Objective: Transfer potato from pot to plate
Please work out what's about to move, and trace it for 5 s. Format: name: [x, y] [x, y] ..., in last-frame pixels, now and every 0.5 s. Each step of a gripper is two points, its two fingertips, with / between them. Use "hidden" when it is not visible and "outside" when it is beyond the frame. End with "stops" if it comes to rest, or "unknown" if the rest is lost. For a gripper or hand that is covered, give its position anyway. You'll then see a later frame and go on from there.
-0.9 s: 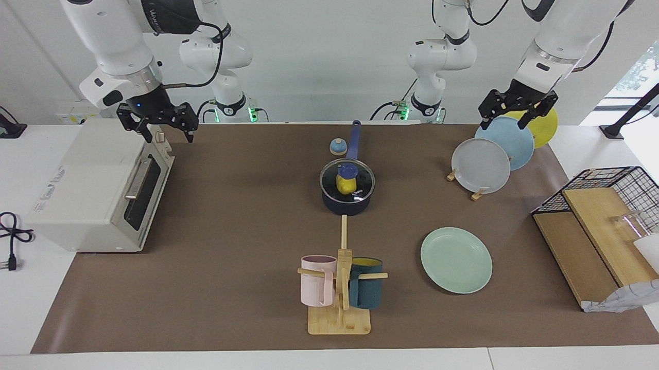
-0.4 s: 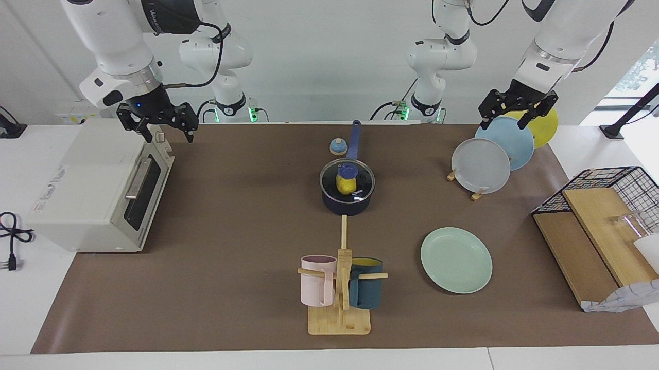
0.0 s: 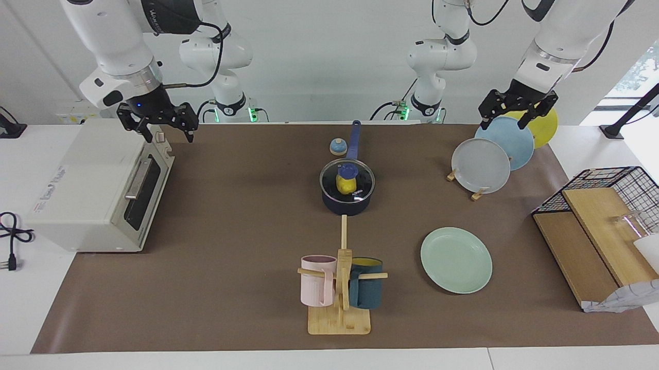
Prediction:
glass pot lid with blue knob: [347, 180] [347, 180] [347, 180] [347, 180] [347, 180] [347, 180] [347, 180] [348, 181] [328, 190] [298, 203] [249, 220]
robot's left gripper: [486, 127]/[520, 126] [486, 127]/[520, 126] [486, 127]/[520, 126] [485, 127]/[520, 126] [485, 127]/[520, 126] [485, 127]/[520, 126] [486, 127]/[520, 126] [486, 127]/[520, 126] [481, 127]/[516, 126] [460, 128]/[494, 128] [365, 157]/[394, 153]
robot's right gripper: [152, 140]/[190, 140] [163, 142]/[202, 140] [245, 147]/[282, 146] [340, 167]/[371, 167] [337, 175]/[366, 175] [334, 168]/[362, 167] [336, 173]/[362, 171] [339, 174]/[358, 173] [333, 175]/[353, 173] [286, 197]/[307, 193] [233, 215]/[254, 210]

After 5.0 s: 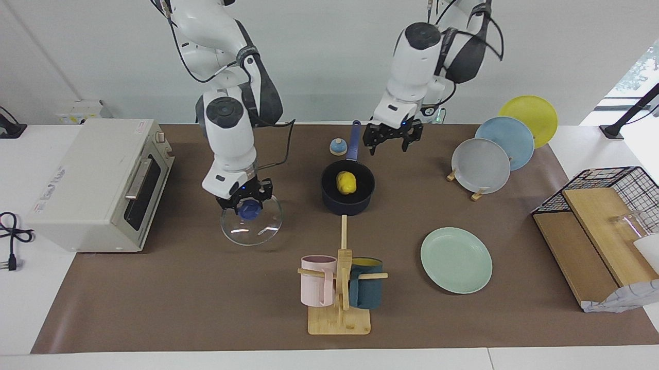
glass pot lid with blue knob: [251, 219] [227, 226] stops
yellow potato: [346, 183] [346, 183] [346, 183] [346, 183] [344, 184] [348, 184] [392, 172] [471, 226] [464, 255] [455, 256] [452, 253]
robot's left gripper: [373, 154]/[402, 150] [337, 180]/[362, 175] [332, 182]/[357, 177] [330, 181]/[355, 177] [334, 182]/[350, 179] [339, 181]/[354, 178] [384, 167]/[402, 163] [462, 216]/[481, 215] [456, 248]/[474, 248] [447, 248]/[469, 248] [481, 218]/[514, 216]
robot's right gripper: [237, 213]/[259, 208] [210, 222]/[231, 216] [205, 222]/[233, 214] [177, 187]/[213, 182] [153, 138]/[192, 138] [145, 141]/[183, 142] stops

